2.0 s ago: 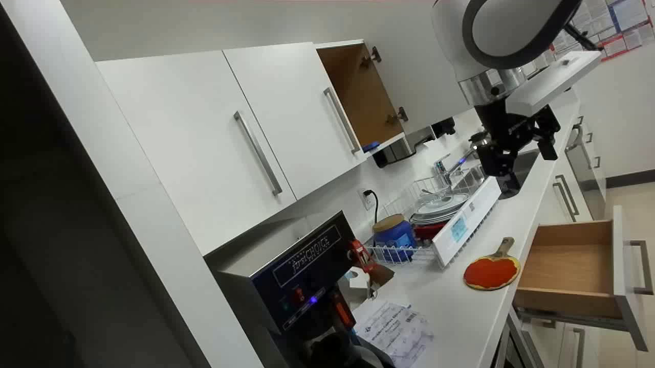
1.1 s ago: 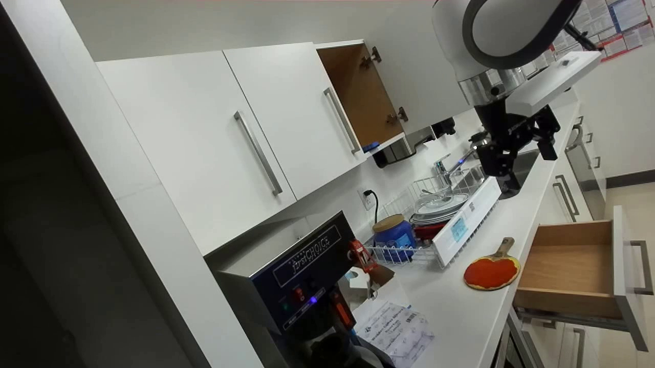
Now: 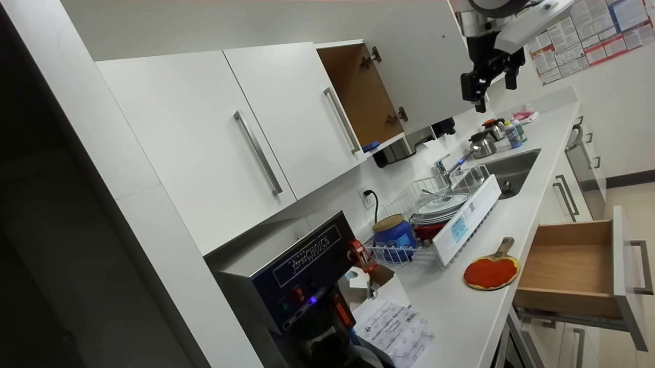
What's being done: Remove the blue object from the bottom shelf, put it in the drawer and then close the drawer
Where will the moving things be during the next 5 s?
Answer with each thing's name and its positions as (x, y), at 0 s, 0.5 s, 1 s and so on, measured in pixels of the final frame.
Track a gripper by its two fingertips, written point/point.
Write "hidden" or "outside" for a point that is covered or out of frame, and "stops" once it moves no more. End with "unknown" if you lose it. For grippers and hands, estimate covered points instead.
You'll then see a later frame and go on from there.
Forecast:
gripper: (508, 90)/(480, 112) (491, 83)/(477, 98) (483, 84)/(471, 99) (447, 86)/(436, 100) (417, 102)/(410, 112) (407, 109)/(401, 118) (404, 114)/(397, 124) (395, 128)/(388, 137) (387, 129)/(380, 138) (383, 132)/(374, 140) (379, 136)/(370, 144)

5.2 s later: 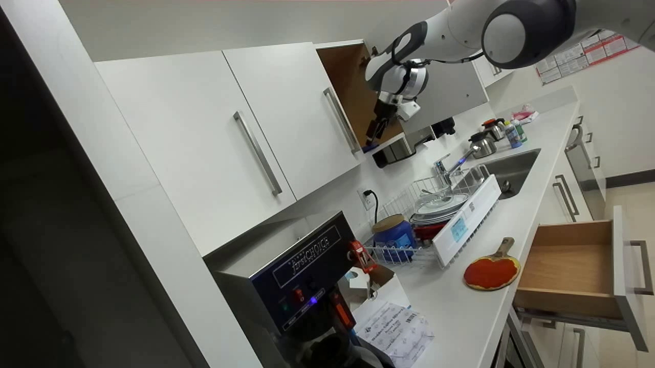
blue rectangular block: (369, 147) (369, 147) (369, 147) (371, 143) (377, 121) (386, 124) (391, 130) (396, 130) (421, 131) (457, 142) (503, 164)
gripper: (377, 138)/(369, 146) (375, 142)/(366, 149) (370, 147)/(365, 151) (375, 142)/(369, 147) (383, 117)/(376, 122) (393, 120)/(383, 124) (398, 126)/(387, 130) (401, 127)/(390, 131) (426, 123)/(414, 130) (465, 137)/(449, 144) (511, 160)/(492, 167)

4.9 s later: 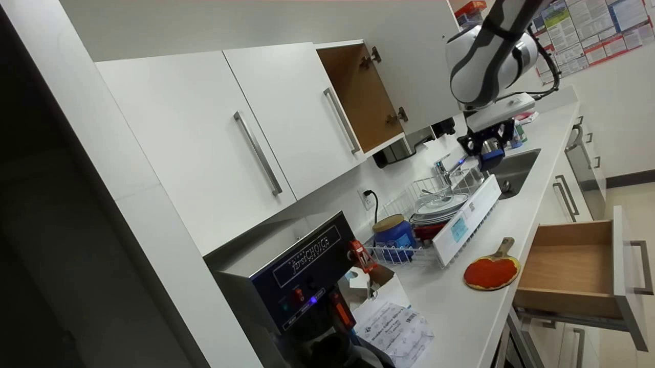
blue rectangular block: (491, 159) (531, 175) (534, 179) (546, 193) (561, 215) (572, 231) (572, 241) (576, 253) (588, 270) (594, 276) (594, 276)
gripper: (498, 155)/(480, 162) (540, 172)/(521, 179) (543, 174)/(523, 182) (552, 188)/(533, 195) (570, 213)/(550, 220) (584, 230)/(564, 236) (582, 240)/(563, 246) (578, 241)/(556, 247) (575, 228)/(544, 237) (581, 221)/(549, 232) (610, 195)/(574, 209)

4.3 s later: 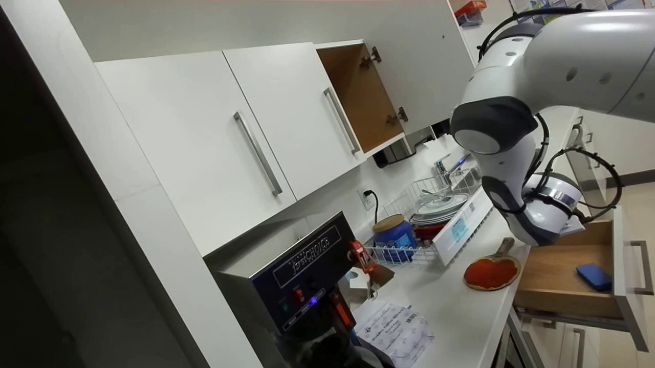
blue rectangular block: (594, 276) (594, 276) (594, 276) (594, 276) (594, 276) (594, 276) (594, 276) (594, 276) (593, 276) (587, 276) (570, 275)
wooden drawer with white front: (578, 273) (578, 273) (578, 273) (578, 273) (578, 273) (578, 273) (578, 273) (578, 273) (577, 273) (571, 273) (555, 272)
gripper: (576, 225)/(545, 235) (599, 205)/(564, 218) (624, 186)/(590, 198) (631, 191)/(620, 194) outside outside outside outside (651, 254)/(650, 254) (644, 263)/(644, 263) (619, 260)/(618, 260)

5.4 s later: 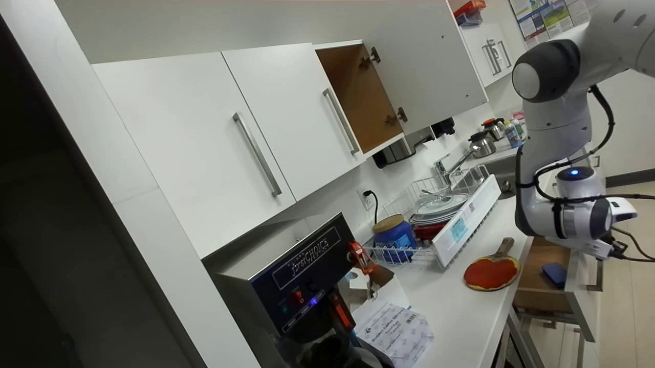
blue rectangular block: (557, 275) (540, 273) hidden hidden hidden hidden hidden hidden hidden hidden hidden
wooden drawer with white front: (541, 271) (522, 270) (508, 269) (506, 269) (505, 269) (505, 269) (505, 269) (505, 269) (495, 267) (489, 267) (488, 267)
gripper: (603, 256)/(602, 256) (586, 254)/(585, 254) (570, 258)/(569, 258) (554, 248)/(554, 248) (565, 249)/(564, 249) (576, 257)/(576, 257) (576, 260)/(569, 256) (554, 253)/(554, 253) (537, 252)/(537, 252) (530, 253)/(530, 253) (544, 229)/(544, 228)

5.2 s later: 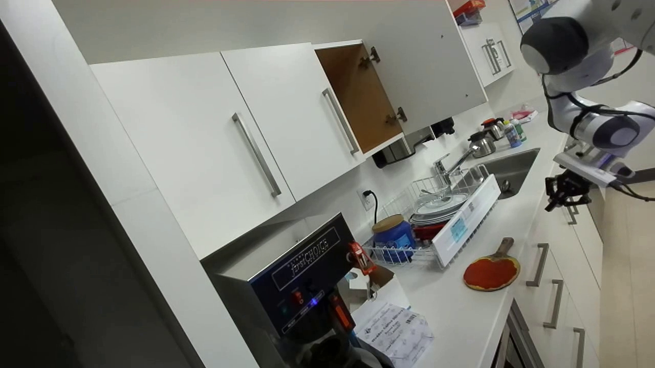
white cabinet door: (422, 58) (422, 58) (422, 58) (422, 58) (422, 58) (422, 58) (422, 58) (421, 58) (418, 59) (413, 61) (406, 64)
gripper: (549, 212)/(549, 212) (543, 164)/(543, 164) (528, 120)/(528, 120) (510, 93)/(510, 92) (508, 92)/(508, 92) (496, 74)/(496, 74) (480, 69)/(479, 69) (468, 75)/(468, 75) (464, 77)/(464, 77) (453, 83)/(453, 83) (431, 97)/(431, 97)

